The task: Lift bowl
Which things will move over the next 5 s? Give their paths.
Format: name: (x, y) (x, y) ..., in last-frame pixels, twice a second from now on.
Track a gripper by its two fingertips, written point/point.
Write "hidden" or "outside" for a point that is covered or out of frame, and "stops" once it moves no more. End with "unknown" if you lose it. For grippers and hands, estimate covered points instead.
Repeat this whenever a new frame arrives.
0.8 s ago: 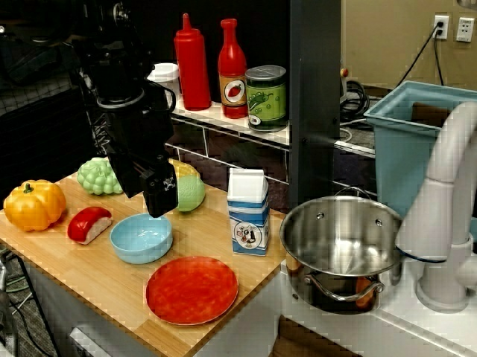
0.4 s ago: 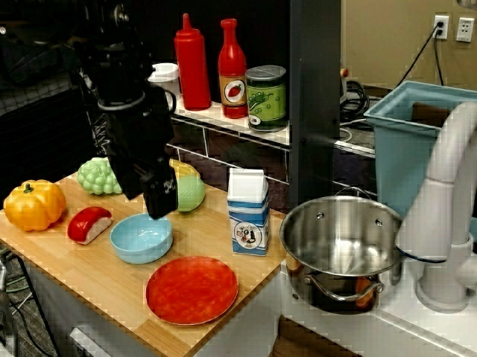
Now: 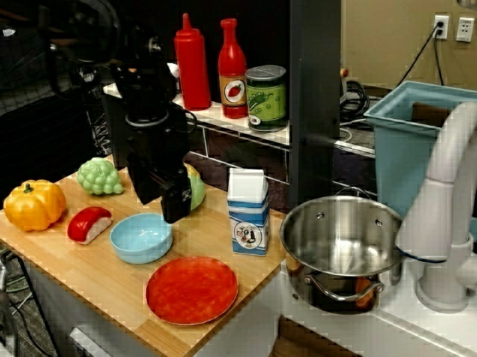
light blue bowl: (142, 238) (142, 238) (142, 238) (142, 238) (136, 238) (127, 238) (121, 223) (117, 200) (120, 178) (130, 157) (139, 140)
black robot gripper: (146, 203)/(172, 222) (141, 214)/(167, 234) (137, 225)/(163, 246) (133, 236)/(161, 256) (139, 244)/(157, 257) (144, 252)/(151, 256) (136, 235)/(143, 238) (132, 209)/(139, 211) (135, 184)/(142, 184) (144, 160)/(151, 161) (152, 141)/(159, 141)

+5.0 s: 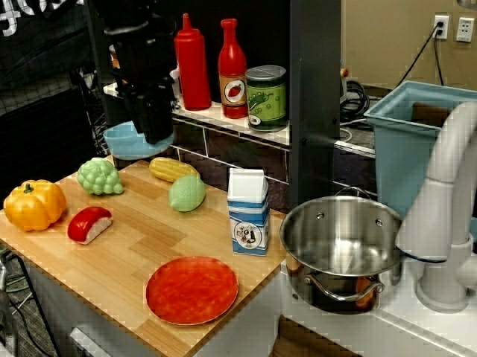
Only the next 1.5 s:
light blue bowl: (139, 140) (141, 129) stops
black robot gripper: (152, 141)/(159, 141) (155, 129)/(161, 129) stops

